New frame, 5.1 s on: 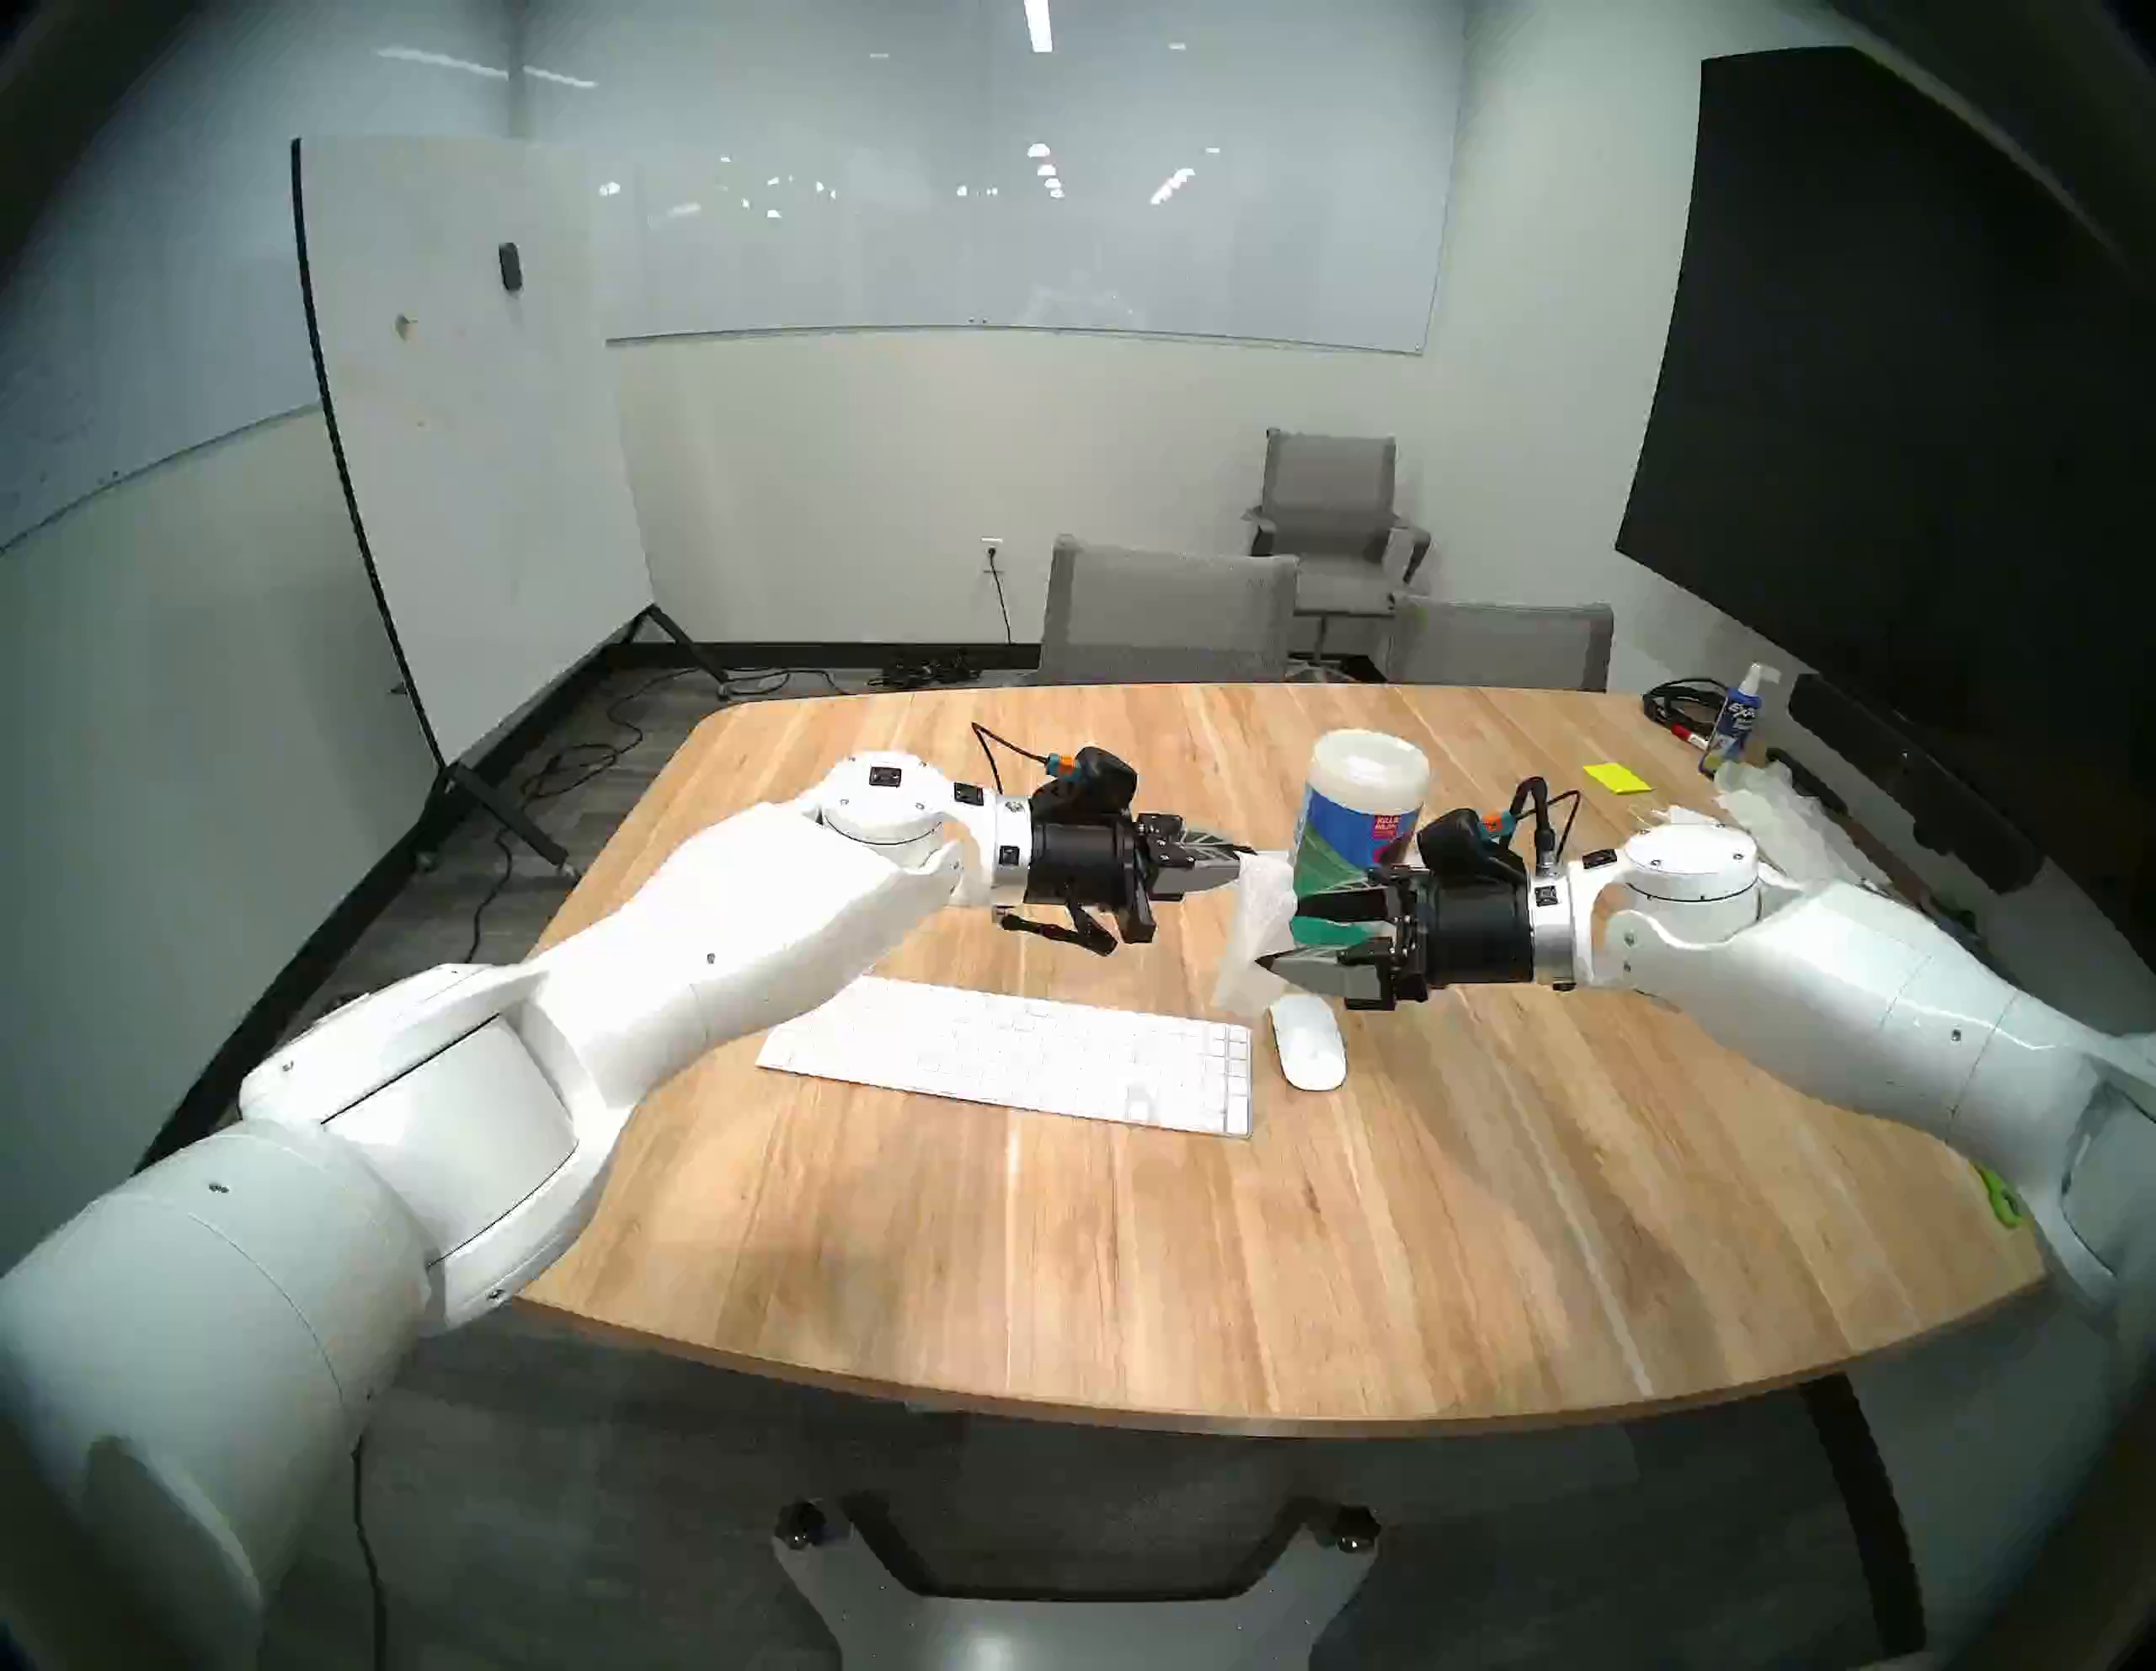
white disinfecting wipe: (1253, 933) (1257, 930) (1257, 930) (1267, 924) (1294, 931) (1321, 967) (1334, 984) (1337, 987) stops
robot's left gripper: (1259, 856)/(1260, 858) (1267, 852)/(1268, 855) (1278, 844)/(1279, 847) (1278, 822)/(1294, 857) (1269, 894)/(1291, 963) (1207, 937)/(1227, 1006) (1132, 950)/(1164, 1019) (1059, 972)/(1095, 1042) (1031, 998)/(1062, 1074) stops
robot's right gripper: (1292, 913)/(1267, 964) (1280, 917)/(1256, 967) (1271, 927)/(1252, 967) (1266, 946)/(1265, 948) (1288, 943)/(1287, 944) (1302, 946)/(1301, 947) (1318, 957)/(1317, 959) (1317, 962)/(1317, 964) (1316, 963)/(1316, 965) (1322, 971)/(1322, 973) (1330, 975)/(1329, 977)

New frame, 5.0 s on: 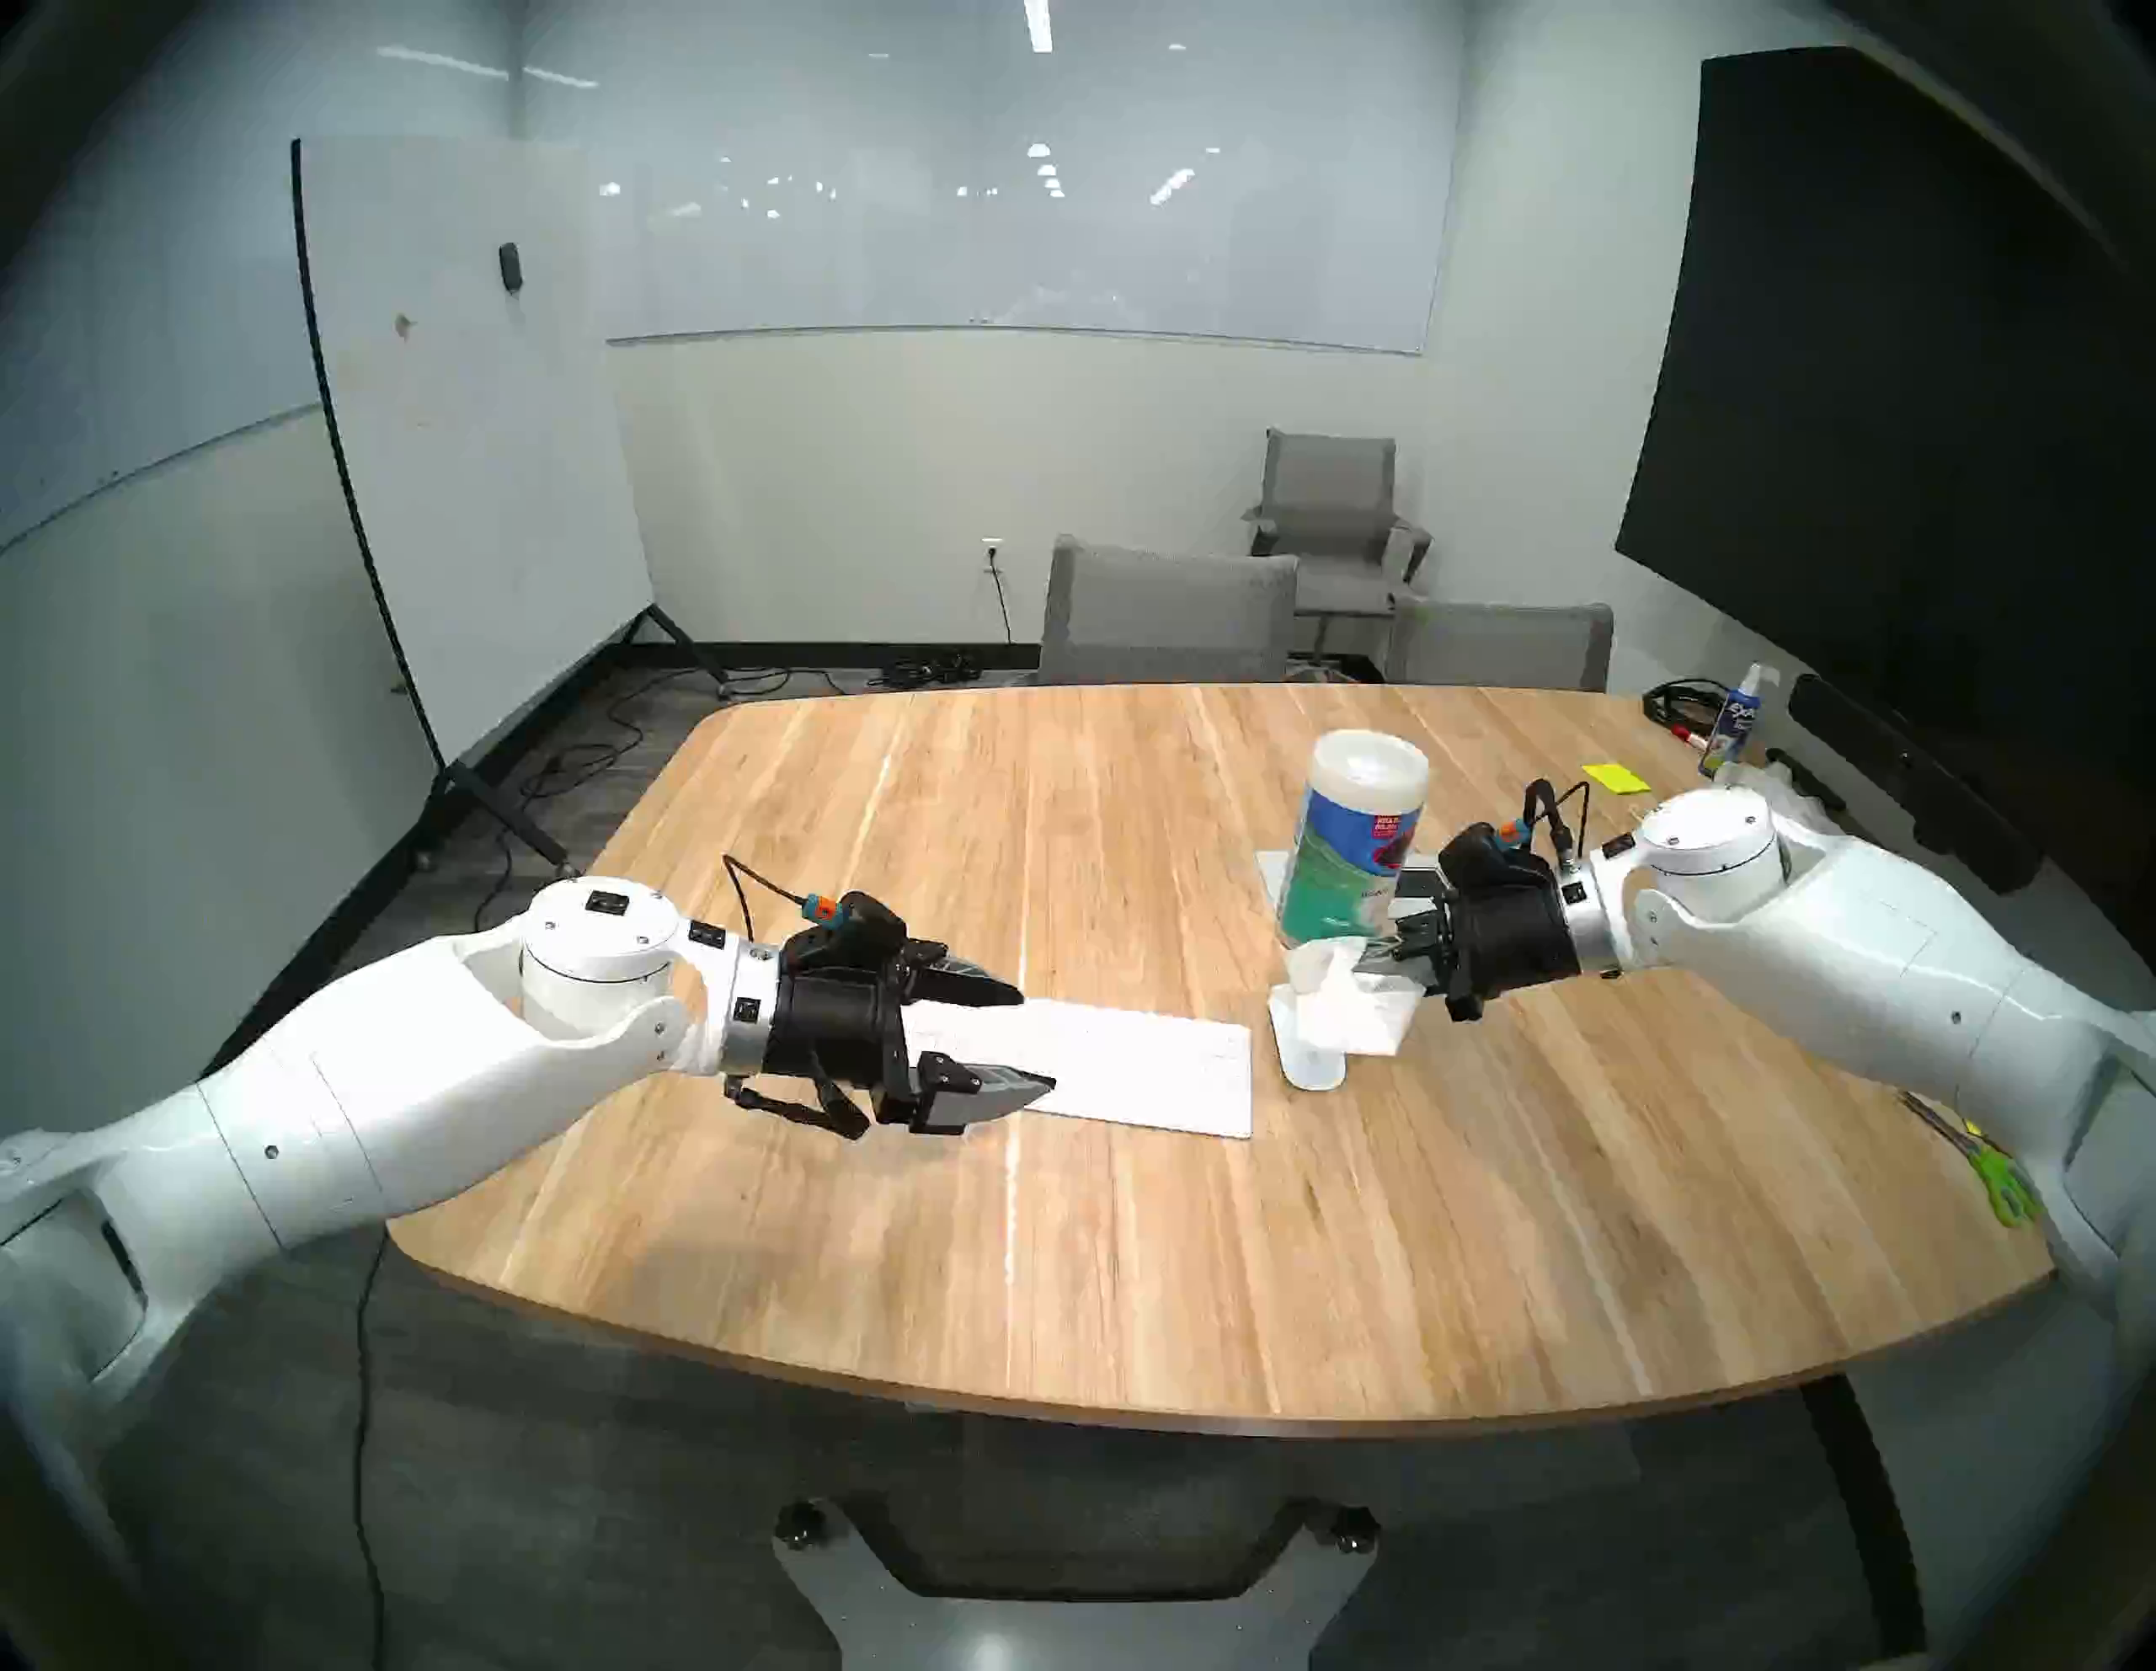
white disinfecting wipe: (1351, 997) (1341, 1016) (1330, 1034) (1318, 1049) (1306, 1065) (1300, 1068) (1300, 1065) (1294, 1041) stops
robot's right gripper: (1330, 975)/(1329, 977) (1321, 1004)/(1320, 1007) (1342, 1008)/(1341, 1010) (1334, 1024)/(1333, 1026) (1325, 1026)/(1324, 1029) (1322, 1035)/(1322, 1037) (1314, 1034)/(1313, 1037) (1312, 1017)/(1311, 1019) (1312, 1030)/(1311, 1032) (1333, 1025)/(1332, 1027) (1318, 1002)/(1317, 1004)

